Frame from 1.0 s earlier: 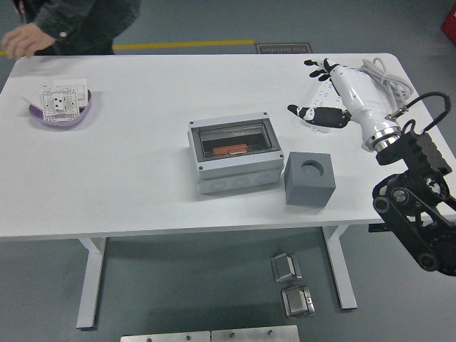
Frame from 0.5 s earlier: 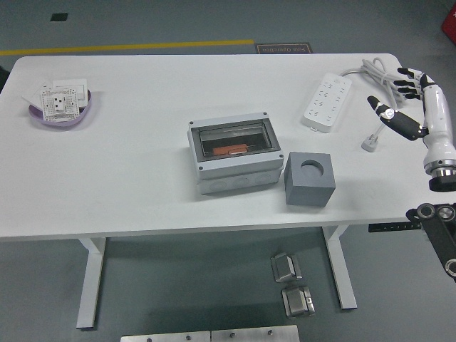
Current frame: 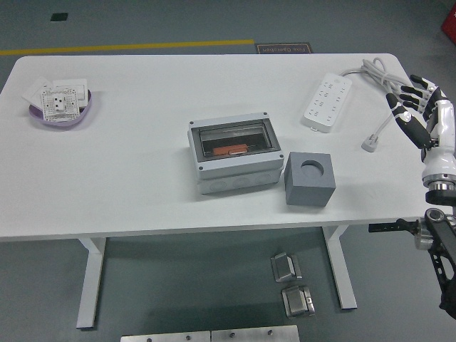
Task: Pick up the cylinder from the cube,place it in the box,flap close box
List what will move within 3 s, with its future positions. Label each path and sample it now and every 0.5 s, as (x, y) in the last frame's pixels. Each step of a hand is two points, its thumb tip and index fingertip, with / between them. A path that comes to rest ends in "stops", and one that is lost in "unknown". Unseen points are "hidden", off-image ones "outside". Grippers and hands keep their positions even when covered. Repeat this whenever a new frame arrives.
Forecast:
white and black robot hand: (388, 95)/(411, 77) (397, 95)/(418, 80) (401, 93)/(423, 78) (403, 93)/(423, 79) (404, 94)/(426, 79) (404, 95)/(425, 80) (399, 94)/(419, 80)

